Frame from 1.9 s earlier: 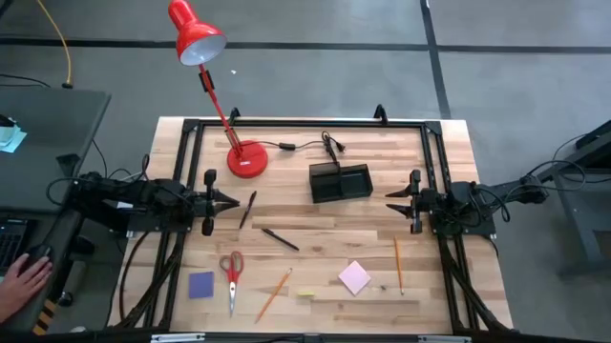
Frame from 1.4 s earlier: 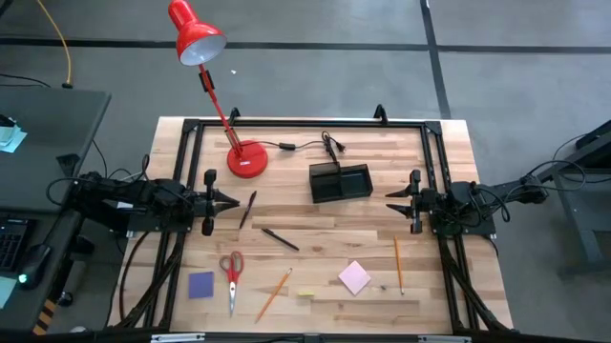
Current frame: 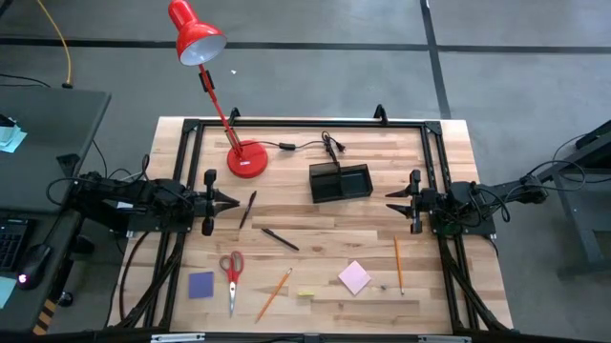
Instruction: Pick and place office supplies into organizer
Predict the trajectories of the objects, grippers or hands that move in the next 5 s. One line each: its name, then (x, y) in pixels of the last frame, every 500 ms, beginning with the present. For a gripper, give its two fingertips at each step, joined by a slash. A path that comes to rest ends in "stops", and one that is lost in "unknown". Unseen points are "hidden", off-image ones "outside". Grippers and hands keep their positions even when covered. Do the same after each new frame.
robot's left gripper: (240, 204)/(240, 205) (240, 197)/(240, 198) (240, 197)/(240, 198) (240, 197)/(240, 198) (240, 197)/(240, 198) (240, 197)/(240, 198) (240, 196)/(240, 197) (239, 192)/(239, 194) (227, 181)/(227, 183) (227, 177)/(227, 179) (230, 181)/(231, 182)
robot's right gripper: (384, 204)/(384, 196) (384, 204)/(384, 196) (384, 204)/(384, 196) (384, 204)/(384, 196) (384, 204)/(384, 196) (385, 205)/(384, 198) (387, 213)/(385, 206) (382, 207)/(382, 206) (387, 197)/(386, 187) (338, 230)/(336, 221) (317, 252)/(317, 243)

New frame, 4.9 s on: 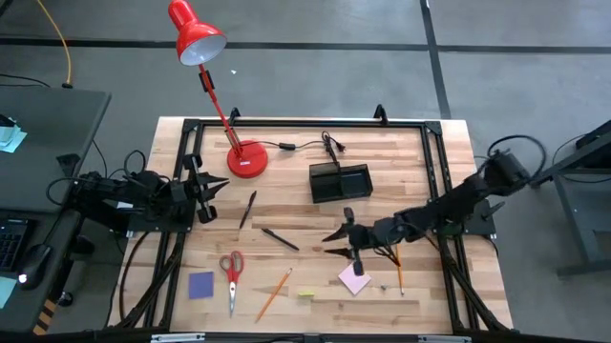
robot's right gripper: (322, 251)/(320, 242) (300, 251)/(302, 242) (282, 249)/(288, 238) (284, 240)/(292, 228) (280, 247)/(287, 234) (279, 245)/(287, 233) (280, 244)/(288, 232) (283, 245)/(291, 233) (283, 245)/(291, 234) (285, 242)/(286, 240) (281, 245)/(281, 245)

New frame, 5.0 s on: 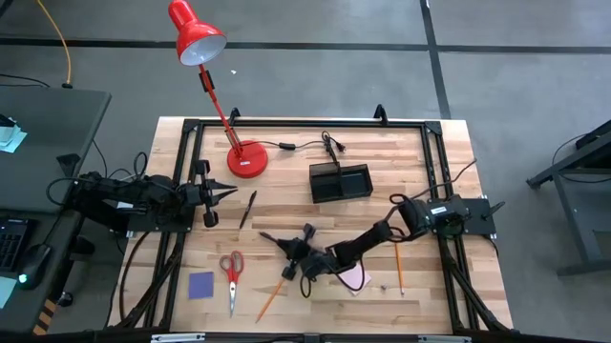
black pen: (278, 241) (283, 239) (301, 231) (309, 226) (301, 226) (288, 219) (281, 215) (279, 212) (281, 212) (283, 212) (285, 209)
robot's left gripper: (238, 188)/(238, 190) (239, 190)/(239, 191) (240, 191)/(240, 193) (241, 188)/(242, 199) (242, 187)/(242, 202) (251, 192)/(251, 204) (265, 196)/(264, 212) (280, 207)/(278, 222) (282, 213)/(282, 215) (283, 212)/(282, 214) (283, 206)/(283, 208)
robot's right gripper: (281, 245)/(281, 245) (282, 239)/(283, 239) (308, 228)/(309, 227) (311, 231)/(312, 231) (303, 229)/(303, 228) (291, 218)/(292, 217) (283, 215)/(283, 215) (282, 214)/(282, 213) (282, 215)/(283, 213) (294, 227)/(298, 218) (328, 252)/(329, 240)

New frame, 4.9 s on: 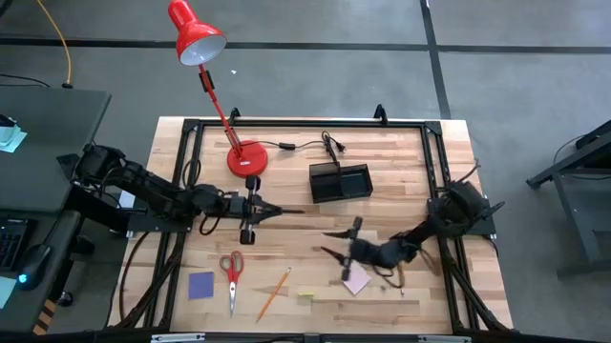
black pen: (284, 211) (296, 199) (310, 172) (317, 169) (321, 169) (323, 171) stops
robot's left gripper: (283, 208)/(283, 210) (301, 197)/(301, 199) (311, 170)/(311, 172) (324, 165)/(324, 167) (328, 165)/(328, 166) (324, 167)/(323, 169) (326, 166)/(326, 171) (331, 161)/(330, 167) (299, 199)/(299, 205) (277, 227)/(276, 233) (266, 232)/(265, 238)
robot's right gripper: (322, 248)/(325, 236) (358, 266)/(353, 255) (370, 270)/(364, 259) (369, 269)/(363, 257) (368, 267)/(362, 256) (366, 265)/(361, 254) (366, 265)/(361, 254) (364, 261)/(360, 249) (364, 259)/(360, 247) (362, 257)/(360, 246) (359, 242)/(361, 230)

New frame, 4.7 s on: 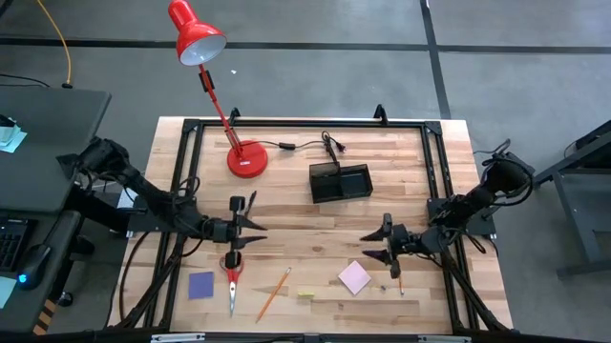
robot's right gripper: (360, 251)/(359, 239) (356, 246)/(358, 235) (355, 225)/(360, 216) (358, 233)/(362, 225) (360, 251)/(361, 241) (336, 271)/(337, 260) (319, 291)/(317, 279) (308, 299)/(306, 287) (303, 300)/(301, 287) (304, 298)/(303, 287) (306, 294)/(306, 293)

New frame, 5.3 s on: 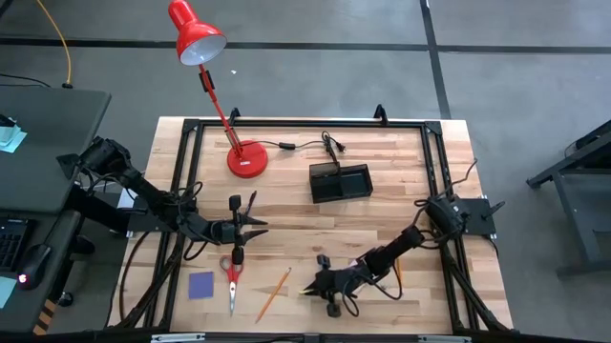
yellow-green eraser: (305, 293) (310, 266) (316, 238) (321, 207) (323, 194) stops
robot's right gripper: (305, 291)/(305, 290) (304, 269)/(304, 269) (312, 234)/(312, 234) (318, 203)/(319, 203) (325, 191)/(325, 191) (326, 189)/(327, 186) (324, 195)/(326, 188) (323, 209)/(324, 200) (336, 268)/(336, 258) (339, 304)/(340, 295) (343, 304)/(345, 295)

